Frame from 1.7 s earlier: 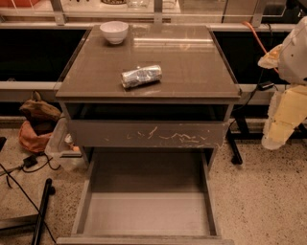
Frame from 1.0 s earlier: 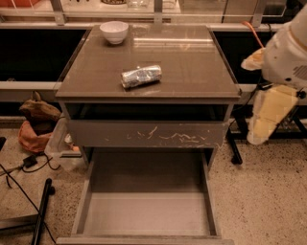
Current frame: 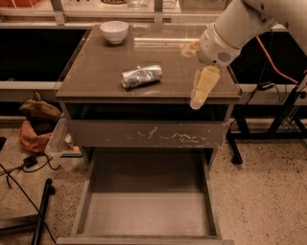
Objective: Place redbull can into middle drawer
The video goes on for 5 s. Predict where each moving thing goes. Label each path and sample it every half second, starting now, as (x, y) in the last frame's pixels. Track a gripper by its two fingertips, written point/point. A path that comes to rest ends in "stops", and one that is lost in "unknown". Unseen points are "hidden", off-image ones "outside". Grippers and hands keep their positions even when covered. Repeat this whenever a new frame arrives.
silver Red Bull can: (141, 77) (141, 77) (141, 77) (141, 77) (141, 77) (141, 77) (141, 77) (141, 75) (140, 70) stops
robot gripper with yellow fingers: (195, 107)/(183, 53) (189, 102)/(176, 50) (179, 95)/(167, 45) (171, 89)/(160, 43) (167, 92)/(157, 51) (156, 91)/(145, 51) (148, 87)/(137, 51) (141, 82)/(132, 52) (135, 77)/(130, 58) (139, 90)/(131, 54) (140, 92)/(131, 58)

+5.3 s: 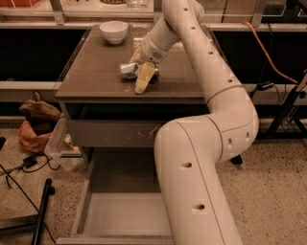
silver Red Bull can: (139, 71) (140, 70) (140, 62) (143, 61) (153, 58) (166, 48) (174, 58) (174, 64) (178, 81) (182, 99) (181, 143)
robot gripper with yellow fingers: (139, 92)/(130, 63) (137, 86)/(131, 63) (135, 72)/(131, 55) (137, 70)/(134, 53) (145, 67)/(145, 48) (156, 58)/(158, 38) (162, 67)/(166, 47) (162, 73)/(167, 52) (165, 90)/(170, 69) (169, 107)/(174, 86) (168, 151)/(173, 131)

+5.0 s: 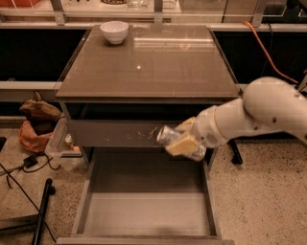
silver Red Bull can: (181, 143) (181, 147) (178, 152) (171, 171) (162, 186) (161, 189) (157, 191) (151, 193) (151, 193) (151, 193) (149, 195)
robot gripper with yellow fingers: (168, 151)/(173, 131) (167, 154)/(172, 135) (166, 158)/(171, 138) (159, 176)/(166, 159) (152, 189)/(159, 175) (151, 192)/(158, 177) (147, 194)/(154, 179) (143, 197)/(150, 182) (143, 197)/(150, 182) (142, 196)/(150, 182) (142, 202)/(155, 178)

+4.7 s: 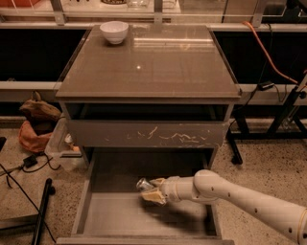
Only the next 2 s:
silver Red Bull can: (151, 192) (148, 196) stops
robot gripper with yellow fingers: (142, 195)/(150, 181) (142, 205)/(157, 176) (144, 208)/(163, 173) (154, 204)/(176, 170) (175, 198)/(204, 162)

